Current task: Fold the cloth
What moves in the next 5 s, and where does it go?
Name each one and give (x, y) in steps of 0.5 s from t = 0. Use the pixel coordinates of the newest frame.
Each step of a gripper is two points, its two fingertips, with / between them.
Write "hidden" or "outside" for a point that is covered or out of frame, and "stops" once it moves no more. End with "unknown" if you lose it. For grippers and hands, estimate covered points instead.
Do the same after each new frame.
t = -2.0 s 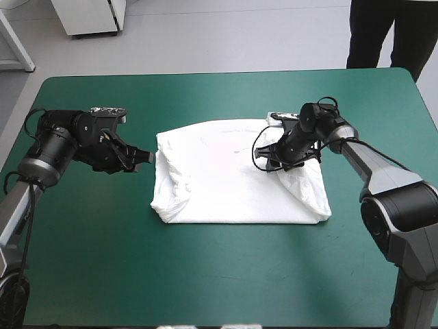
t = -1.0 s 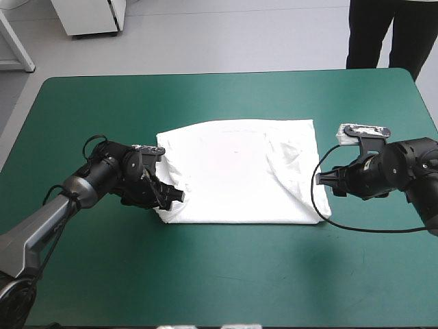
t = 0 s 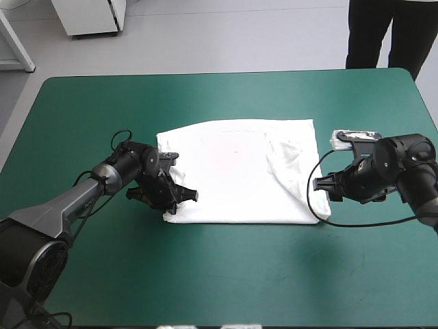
white cloth: (241, 173) (241, 173) (241, 173) (240, 169) (237, 149) (236, 137) stops
left gripper: (172, 212)/(168, 211) (172, 212)/(168, 211) (172, 212)/(168, 211) (171, 205)/(167, 204) (169, 160)/(165, 160) (173, 127)/(169, 126) (181, 123)/(176, 122) (187, 127)/(171, 125) (214, 127)/(205, 126) (239, 129)/(235, 129) (242, 137)/(238, 137)
right gripper: (331, 199)/(361, 202) (315, 213)/(341, 216) (318, 215)/(330, 216) (317, 207)/(321, 208) (312, 160)/(317, 160) (309, 125)/(313, 126) (303, 120)/(309, 121) (296, 125)/(314, 127) (309, 112)/(332, 115) (321, 103)/(346, 107) (313, 117)/(336, 125)

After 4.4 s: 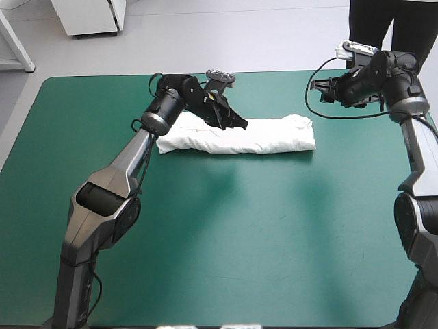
white cloth: (236, 134) (236, 134) (236, 134) (235, 134) (233, 134) (229, 132) (225, 130) (221, 130) (215, 130) (205, 131) (201, 134)
left gripper: (239, 127)/(235, 127) (241, 136)/(237, 136) (244, 145)/(240, 145) (244, 145)/(240, 145) (244, 145)/(239, 145) (242, 145)/(238, 145) (241, 146)/(237, 146) (215, 134)/(211, 134) (175, 133)/(171, 134) (146, 184)/(143, 185) (139, 199)/(138, 203)
right gripper: (322, 101)/(347, 105) (314, 115)/(338, 122) (306, 130)/(328, 139) (297, 135)/(314, 144) (296, 138)/(299, 141) (283, 125)/(286, 128) (270, 112)/(273, 115) (262, 107)/(265, 110) (249, 108)/(251, 111) (213, 114)/(216, 118) (183, 132)/(185, 135)

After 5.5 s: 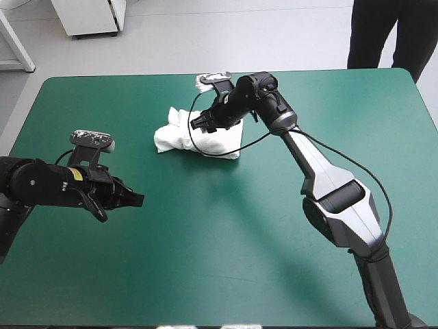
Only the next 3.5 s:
white cloth: (200, 134) (200, 134) (200, 134) (198, 134) (247, 137) (295, 140) (344, 144) (394, 177)
right gripper: (198, 125)/(209, 132) (222, 113)/(234, 122) (231, 128)/(236, 140) (227, 138)/(229, 143) (276, 146)/(279, 149) (326, 153)/(329, 156) (376, 160)/(378, 163) (426, 203)/(430, 206)

